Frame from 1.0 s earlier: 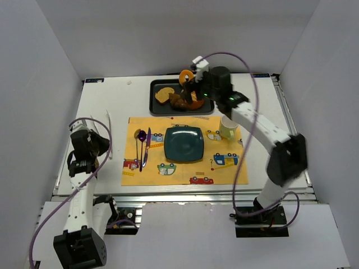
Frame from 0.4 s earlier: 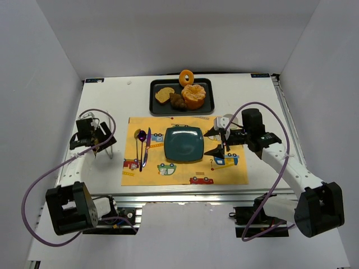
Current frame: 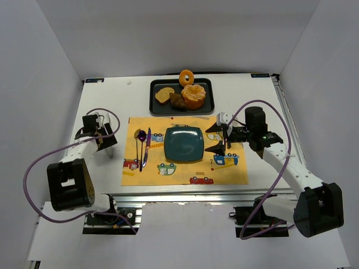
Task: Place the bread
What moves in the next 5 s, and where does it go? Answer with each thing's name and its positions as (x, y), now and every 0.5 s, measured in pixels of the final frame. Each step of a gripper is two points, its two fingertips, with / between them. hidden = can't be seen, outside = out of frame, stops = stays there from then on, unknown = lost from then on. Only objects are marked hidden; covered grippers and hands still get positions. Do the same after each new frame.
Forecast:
metal tongs: (105, 134) (108, 131) (119, 119) (145, 109) (147, 108) (149, 110) (151, 113) (150, 108) (147, 107) (148, 107) (150, 109)
robot's left gripper: (101, 148)/(114, 143) (105, 142)/(110, 140) (127, 121)/(127, 121) (149, 117)/(149, 117) (150, 115)/(151, 114) (150, 117)/(152, 115) (150, 118)/(154, 116) (148, 113)/(151, 110) (145, 112)/(149, 109) (146, 114)/(150, 110) (149, 114)/(152, 111)
robot's right gripper: (204, 149)/(205, 132) (206, 147)/(208, 130) (209, 140)/(212, 123) (211, 137)/(214, 121) (212, 137)/(215, 120) (212, 137)/(215, 121) (213, 137)/(216, 121) (213, 136)/(217, 120) (213, 137)/(217, 121) stops

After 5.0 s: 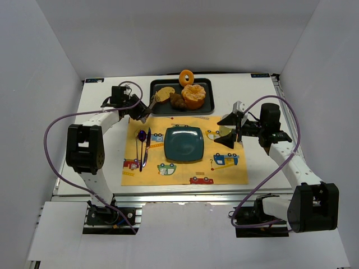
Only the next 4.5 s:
bread slice: (164, 94) (163, 93) (154, 90) (172, 104) (179, 122) (187, 143) stops
metal tongs: (150, 109) (148, 109) (140, 107) (148, 127) (153, 145) (160, 160) (153, 150) (127, 128) (111, 129) (111, 134)
robot's left gripper: (149, 114)/(152, 111) (148, 112)/(150, 110) (136, 106)/(138, 104) (147, 134)/(148, 132) (150, 153)/(151, 152) (157, 166)/(159, 165) (153, 157)/(157, 154) (127, 133)/(127, 132) (110, 137)/(112, 137) (101, 146)/(117, 142)
robot's right gripper: (214, 140)/(217, 123) (214, 140)/(217, 124) (214, 141)/(216, 125) (214, 142)/(217, 126) (214, 141)/(217, 124) (214, 140)/(217, 124) (214, 140)/(217, 124) (214, 140)/(217, 124) (215, 142)/(217, 125) (213, 131)/(221, 117)

